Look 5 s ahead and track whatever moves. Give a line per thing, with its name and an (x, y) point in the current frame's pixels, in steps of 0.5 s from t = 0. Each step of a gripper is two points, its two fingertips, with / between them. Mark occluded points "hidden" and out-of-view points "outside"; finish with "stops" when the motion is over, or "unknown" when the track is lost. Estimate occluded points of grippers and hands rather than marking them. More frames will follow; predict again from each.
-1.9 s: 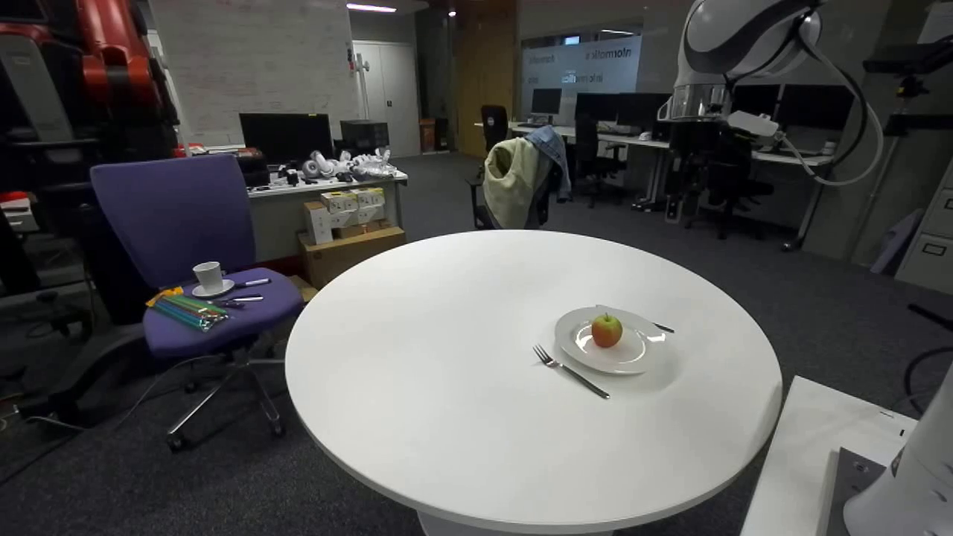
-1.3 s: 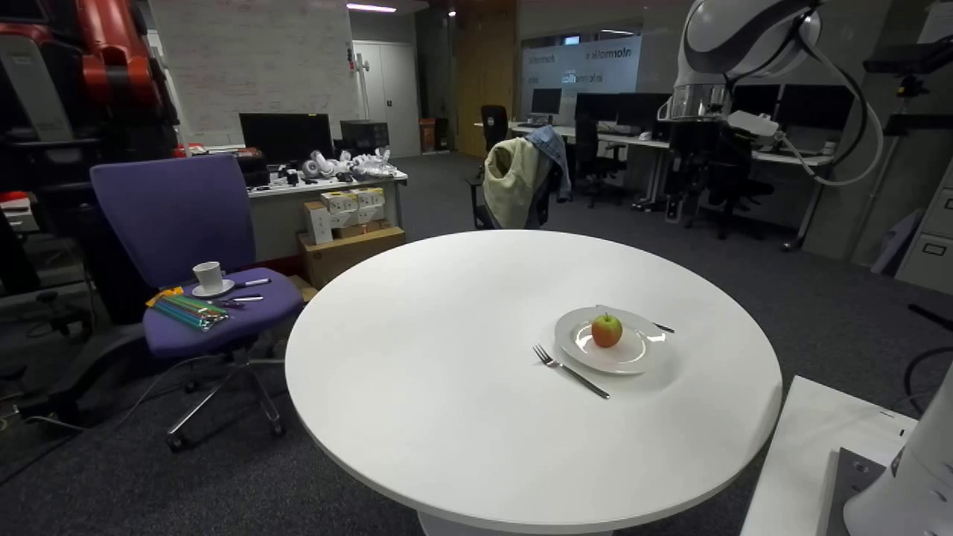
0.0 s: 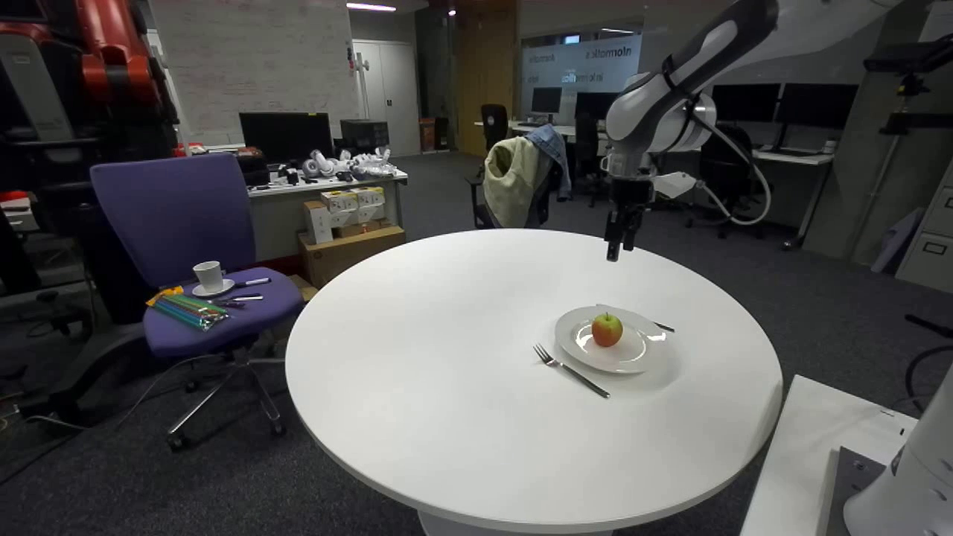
red and green apple: (606, 331) (606, 331) (606, 331) (606, 331) (606, 331) (606, 331) (606, 331) (607, 331) (606, 331) (588, 311) (545, 297)
gripper: (628, 250)/(613, 261) (620, 258)/(607, 268) (625, 274)/(611, 285) (623, 302)/(610, 316) (611, 306)/(597, 322) (615, 313)/(599, 330) (617, 317)/(600, 335) (618, 323)/(603, 339) (616, 325)/(604, 339) (598, 306)/(586, 319) (552, 293)/(539, 304)

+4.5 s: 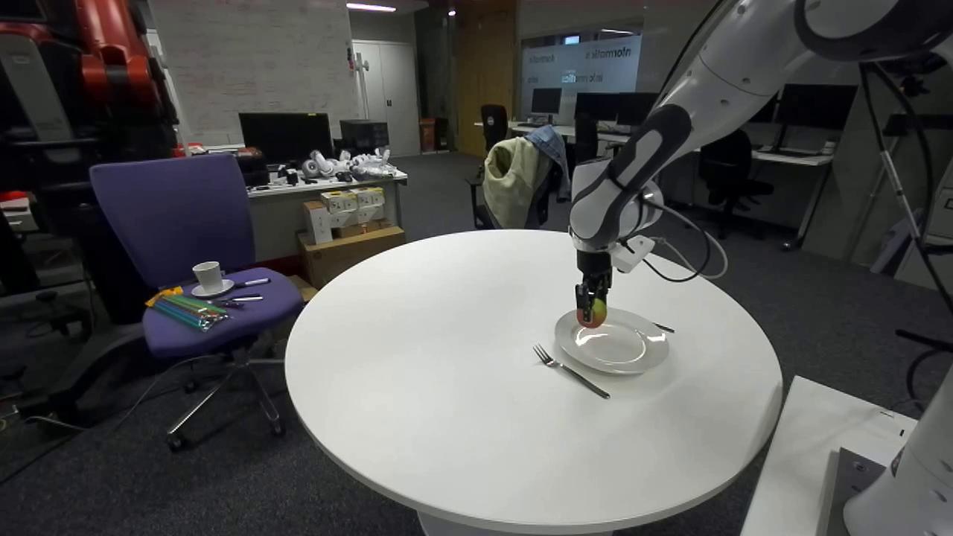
red and green apple: (591, 313) (546, 296) (521, 299) (519, 309) (516, 319) (514, 328) (514, 328) (515, 329) (514, 328) (509, 324) (506, 322)
gripper: (601, 308)/(589, 321) (555, 293)/(541, 304) (532, 297)/(518, 306) (522, 312)/(508, 322) (525, 322)/(513, 334) (524, 322)/(512, 334) (522, 322)/(510, 334) (525, 324)/(513, 337) (524, 323)/(513, 336) (519, 319)/(508, 333) (518, 316)/(504, 332)

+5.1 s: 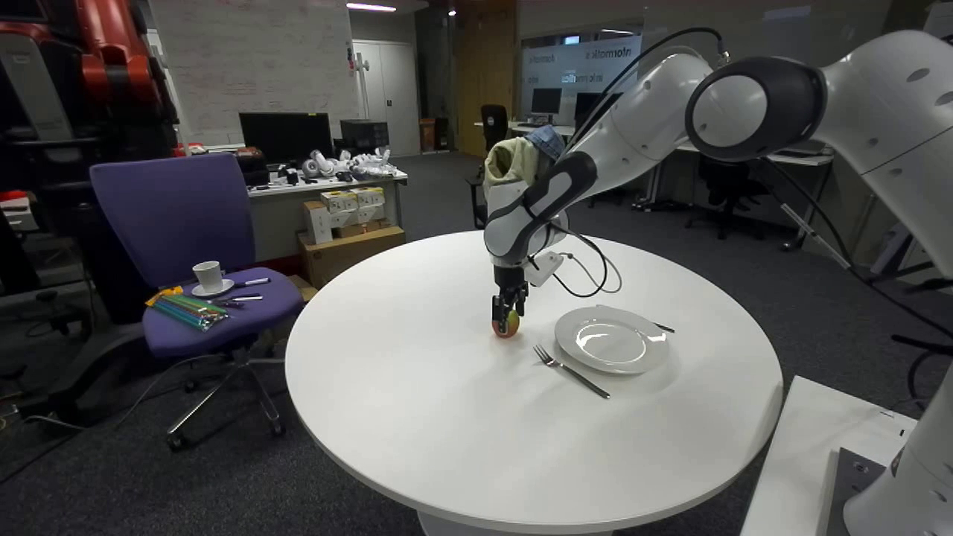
gripper: (520, 315)/(505, 333) (518, 304)/(503, 321) (526, 299)/(509, 315) (571, 321)/(555, 340) (595, 308)/(578, 329) (606, 307)/(589, 328) (606, 309)/(589, 330) (609, 320)/(591, 341) (606, 339)/(590, 355) (604, 350)/(586, 366) (596, 361)/(580, 375)

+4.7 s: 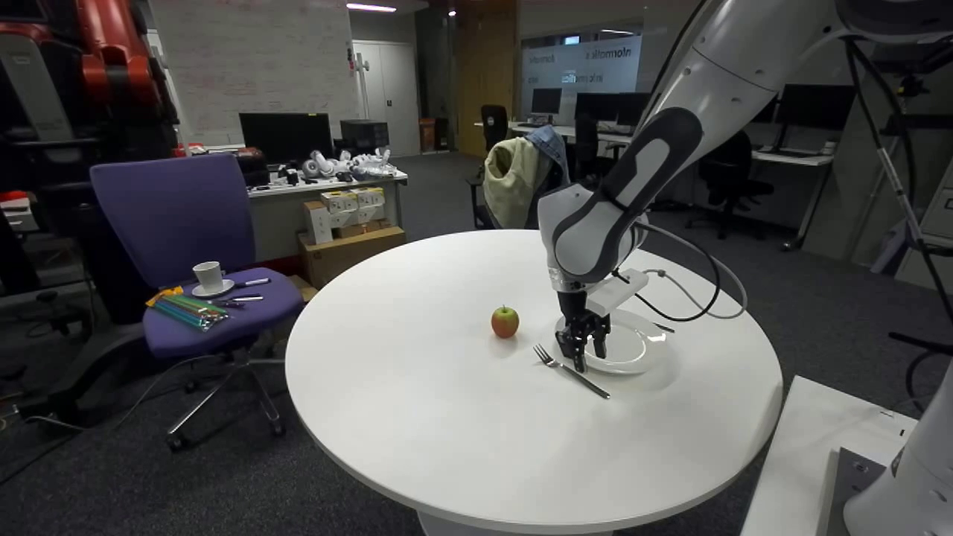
gripper: (600, 356)/(583, 371) (593, 362)/(578, 375) (592, 363)/(579, 374) (592, 364)/(578, 375) (593, 373)/(581, 384) (596, 378)/(584, 390) stops

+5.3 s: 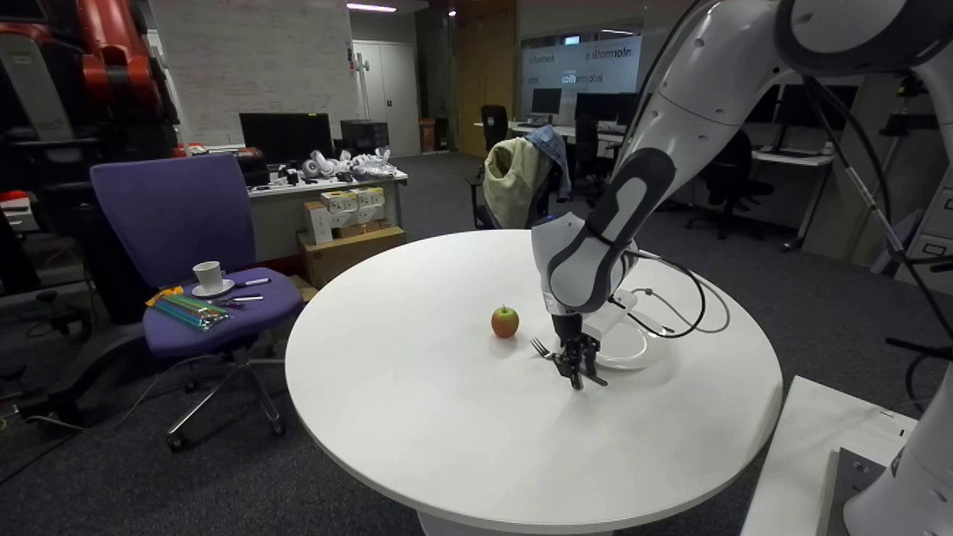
metal fork: (567, 362) (567, 362) (567, 362) (566, 363) (563, 363) (564, 361) (570, 338) (588, 332) (609, 329) (619, 328) (619, 329)
gripper: (591, 373)/(579, 387) (587, 362)/(568, 386) (579, 365)/(566, 383) (576, 367)/(568, 377) (573, 368)/(570, 372) (574, 365)/(571, 368) (579, 343)/(576, 346) (596, 329)/(593, 332) (620, 332)/(618, 334) (633, 336)/(630, 339) (628, 333)/(626, 336)

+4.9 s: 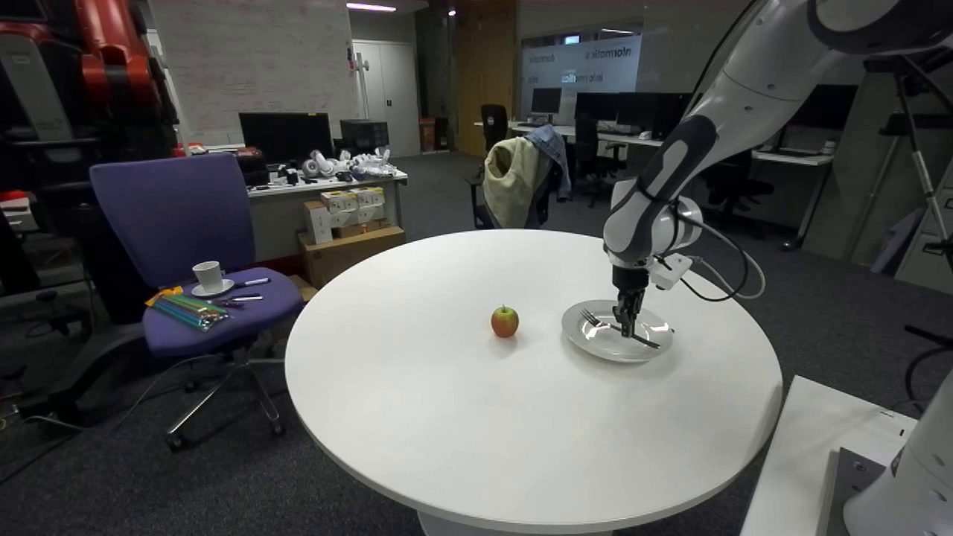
gripper: (629, 334)/(627, 337) (621, 333)/(619, 336) (614, 336)/(612, 339) (613, 336)/(611, 338) (615, 332)/(606, 342) (617, 318)/(603, 334) (637, 300)/(620, 315) (665, 291)/(647, 307) (685, 284)/(665, 301) (680, 286)/(656, 303) (666, 274)/(640, 290)

